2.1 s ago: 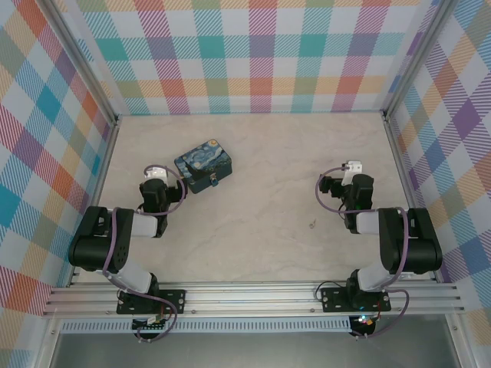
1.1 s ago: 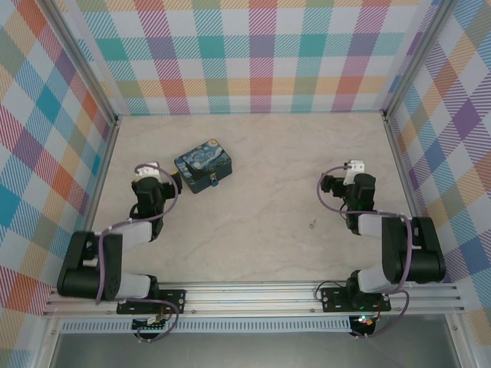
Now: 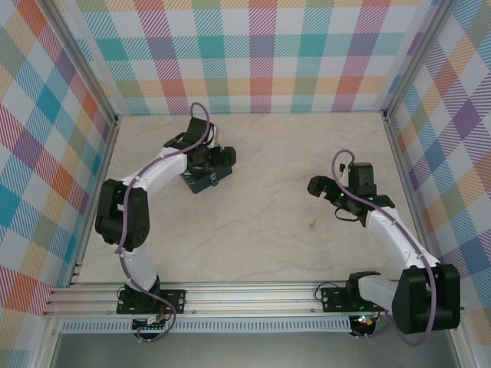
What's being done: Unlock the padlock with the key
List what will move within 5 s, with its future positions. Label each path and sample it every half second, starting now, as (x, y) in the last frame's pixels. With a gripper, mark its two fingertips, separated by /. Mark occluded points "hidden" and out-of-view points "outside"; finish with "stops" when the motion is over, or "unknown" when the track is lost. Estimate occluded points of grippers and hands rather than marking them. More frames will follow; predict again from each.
Starry Night tin box: (203, 166) (203, 166) (211, 172) (216, 176) (217, 176) (217, 176) (221, 178) (231, 184) (238, 187) stops
small blue padlock: (214, 182) (215, 182) (219, 188) (222, 194) (223, 194) (223, 194) (223, 196) (225, 203) (230, 205) stops
small silver key: (312, 224) (312, 224) (312, 224) (312, 224) (312, 224) (312, 224) (312, 224) (312, 224) (312, 224) (312, 224) (308, 211)
robot's left gripper: (207, 159)/(231, 158) (216, 162)/(240, 162) (222, 168)/(247, 171) (238, 182)/(263, 186) (242, 178)/(267, 183) (232, 165)/(257, 169) (233, 175)/(258, 180) (246, 187)/(271, 193) (253, 185)/(278, 191) (251, 170)/(277, 177) (248, 169)/(275, 176)
robot's right gripper: (312, 186)/(333, 195) (313, 188)/(335, 198) (313, 190)/(336, 200) (314, 193)/(337, 203) (314, 194)/(337, 205) (314, 194)/(336, 205) (314, 197)/(337, 208) (317, 207)/(334, 216) (312, 216)/(326, 223) (306, 222)/(315, 227) (311, 224)/(313, 225)

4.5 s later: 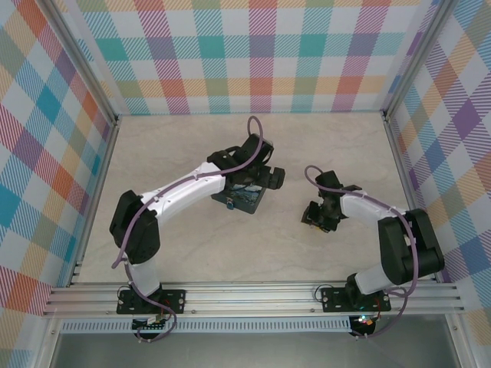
small silver key: (312, 224) (308, 211) (303, 199) (292, 175) (279, 160) (277, 158) stops
robot's left gripper: (251, 171)/(277, 178) (248, 169)/(275, 176) (246, 167)/(273, 174) (250, 146)/(269, 148) (276, 146)/(283, 148) (282, 151)/(283, 151) (282, 148)/(282, 148) stops
robot's right gripper: (306, 222)/(315, 227) (311, 224)/(313, 225) (310, 220)/(311, 221) (291, 177)/(292, 178) (277, 163)/(277, 163) (276, 162)/(276, 162) (283, 159)/(285, 157) (275, 160)/(275, 157) stops

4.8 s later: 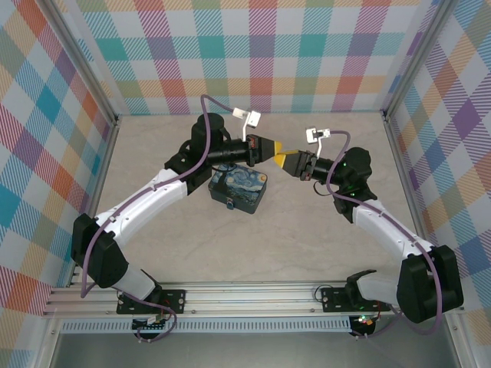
small silver key: (276, 155) (276, 159) (277, 164) (274, 167) (261, 168) (247, 169) (246, 178) (245, 179) (244, 179) (244, 179) (247, 184)
robot's left gripper: (281, 146)/(281, 146) (280, 146)/(281, 146) (274, 145)/(281, 148) (224, 165)/(241, 170) (201, 207)/(223, 213) (214, 208)/(234, 215) (221, 209)/(236, 215) (222, 204)/(236, 210) (227, 203)/(236, 207) (230, 202)/(237, 205) (233, 203)/(238, 204)
robot's right gripper: (275, 157)/(275, 156) (275, 156)/(275, 156) (276, 159)/(276, 159) (274, 174)/(275, 174) (258, 174)/(259, 174) (247, 174)/(248, 174) (247, 182)/(247, 182) stops

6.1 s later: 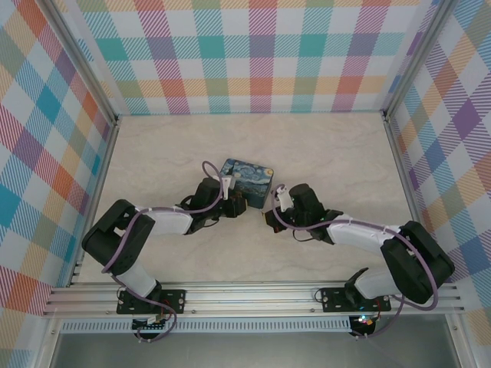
small silver key: (262, 213) (261, 216) (261, 212) (261, 210) (260, 210) (260, 210) (260, 209) (259, 206) (258, 204) stops
robot's left gripper: (241, 203)/(246, 203) (249, 205)/(254, 205) (251, 205)/(256, 204) (251, 205)/(256, 204) (251, 203)/(256, 202) (252, 203)/(256, 202) (252, 202)/(256, 201) (252, 199)/(256, 198) stops
robot's right gripper: (265, 216)/(265, 216) (260, 220)/(260, 220) (261, 215)/(261, 215) (260, 213)/(260, 212) (260, 211)/(261, 210) (261, 210)/(261, 210) (260, 209)/(260, 209) (261, 204)/(261, 204) (259, 203)/(259, 203) (259, 202)/(259, 202) (259, 199)/(259, 199)

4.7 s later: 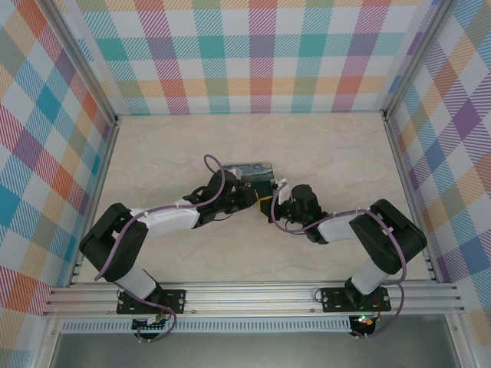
robot's left gripper: (252, 198)/(256, 197) (253, 197)/(257, 195) (249, 200)/(260, 197) (236, 209)/(249, 203) (245, 211)/(252, 205) (251, 212)/(256, 206) (255, 207)/(259, 202) (256, 204)/(259, 201) stops
robot's right gripper: (259, 200)/(259, 200) (259, 199)/(259, 198) (260, 200)/(260, 200) (261, 209)/(261, 209) stops

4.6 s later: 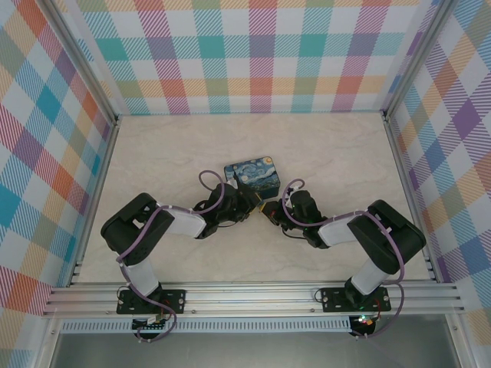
robot's right gripper: (261, 209)/(261, 209) (261, 209)/(261, 209) (263, 207)/(264, 208) (271, 204)/(282, 209) (279, 192)/(302, 182) (277, 175)/(300, 163) (273, 190)/(296, 169) (273, 226)/(281, 210) (266, 220)/(273, 208) (257, 214)/(264, 204) (258, 208)/(263, 201)

